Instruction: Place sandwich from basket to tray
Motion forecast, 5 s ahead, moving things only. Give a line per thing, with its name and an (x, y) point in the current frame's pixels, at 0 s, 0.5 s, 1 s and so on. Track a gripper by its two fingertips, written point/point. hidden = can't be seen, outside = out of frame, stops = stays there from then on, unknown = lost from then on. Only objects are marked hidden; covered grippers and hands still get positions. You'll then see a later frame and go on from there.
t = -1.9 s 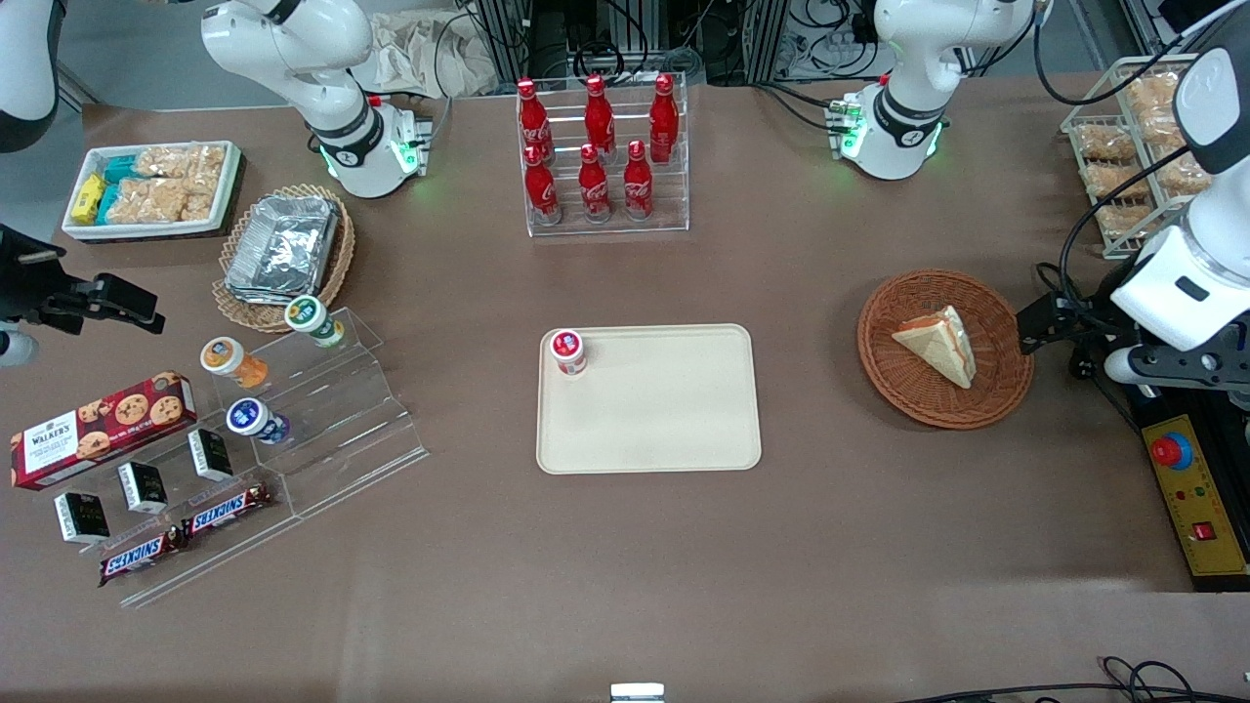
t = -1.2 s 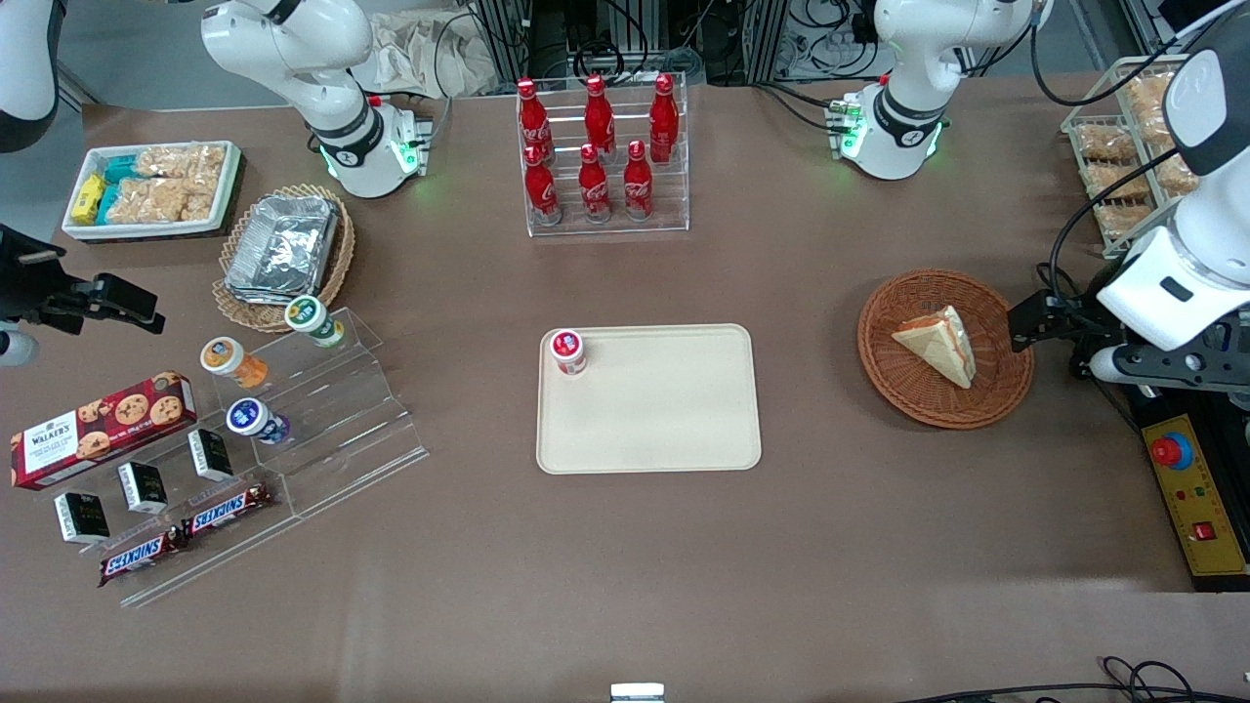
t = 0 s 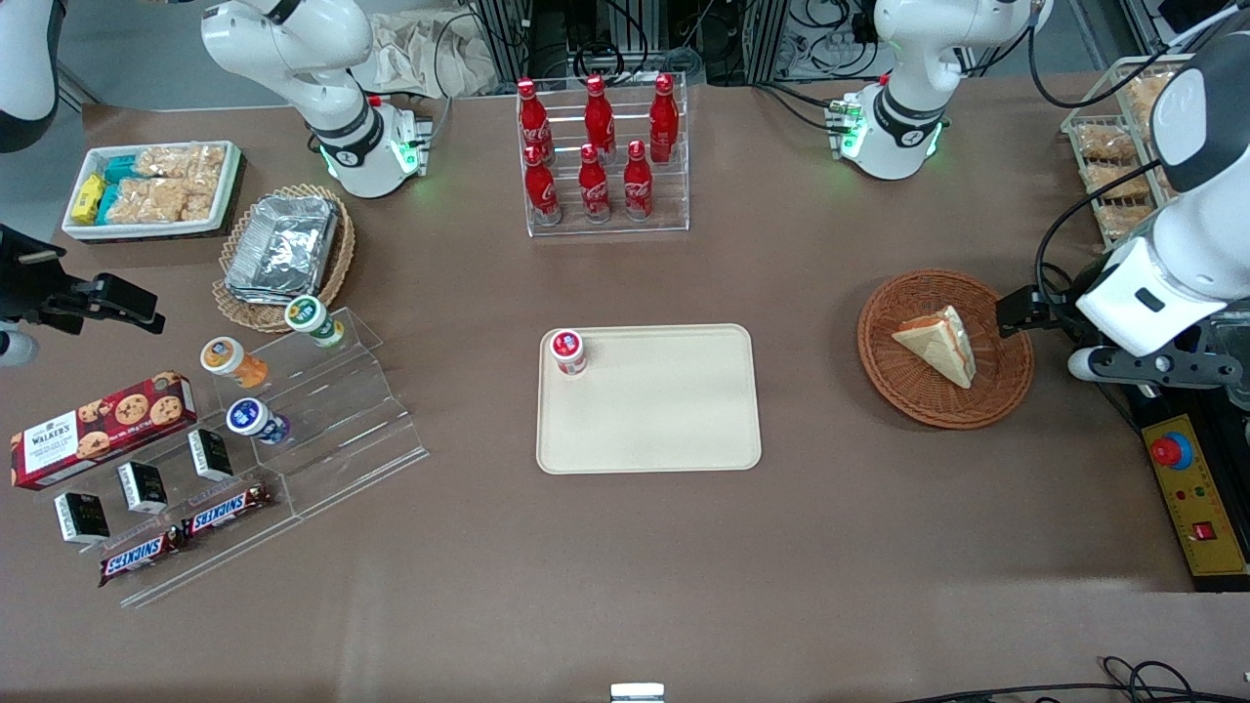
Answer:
triangular sandwich: (939, 346) (939, 346) (939, 346) (939, 346) (939, 346) (940, 347) (942, 349) (943, 351) (925, 350) (861, 350) (801, 351)
gripper: (1003, 331)/(1079, 335) (990, 338)/(1060, 334) (992, 329)/(1046, 306) (991, 330)/(1031, 298) (963, 340)/(991, 304) (952, 341)/(975, 301) (920, 356)/(942, 321) (930, 355)/(940, 340) (951, 348)/(961, 339) (842, 338)/(857, 333) (760, 352)/(776, 351)

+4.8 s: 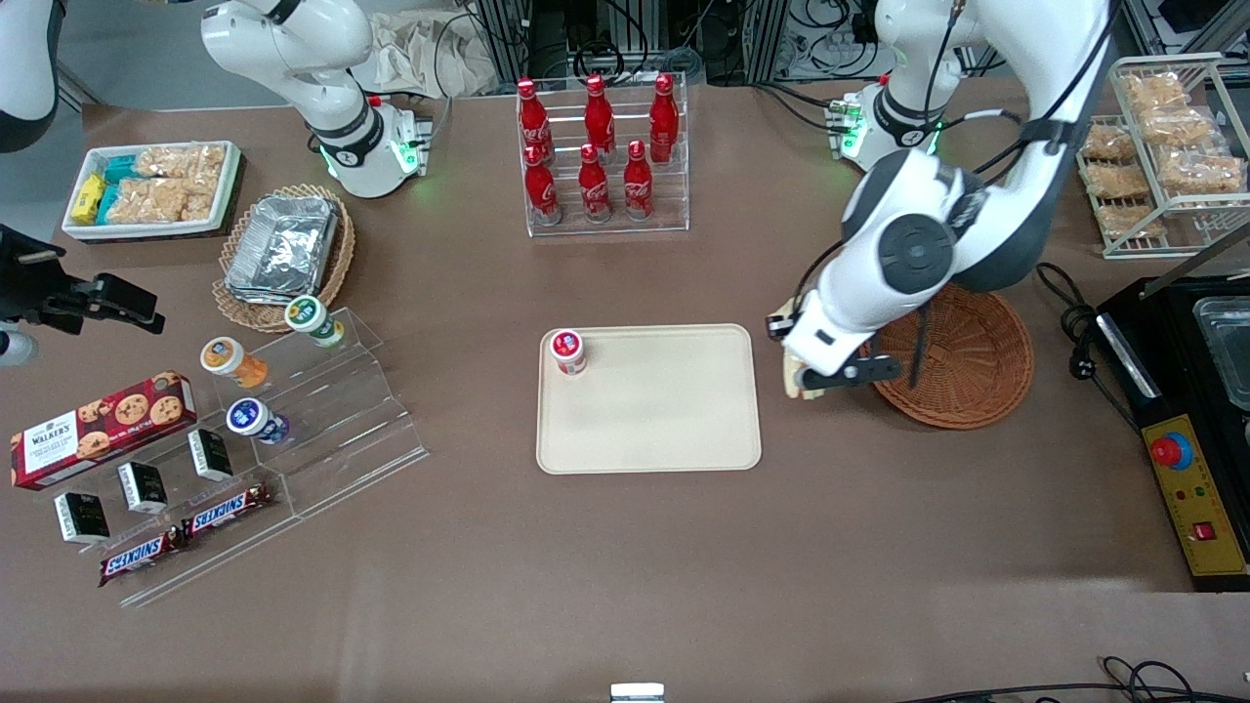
triangular sandwich: (801, 351) hidden hidden hidden hidden hidden (732, 396) stops
gripper: (790, 338)/(806, 335) (736, 369)/(751, 368) (727, 382)/(742, 381) (713, 385)/(753, 383) (735, 384)/(792, 379) (847, 394)/(913, 395) (953, 371)/(1028, 375) (1053, 326)/(1132, 334) (1081, 309)/(1162, 316) stops

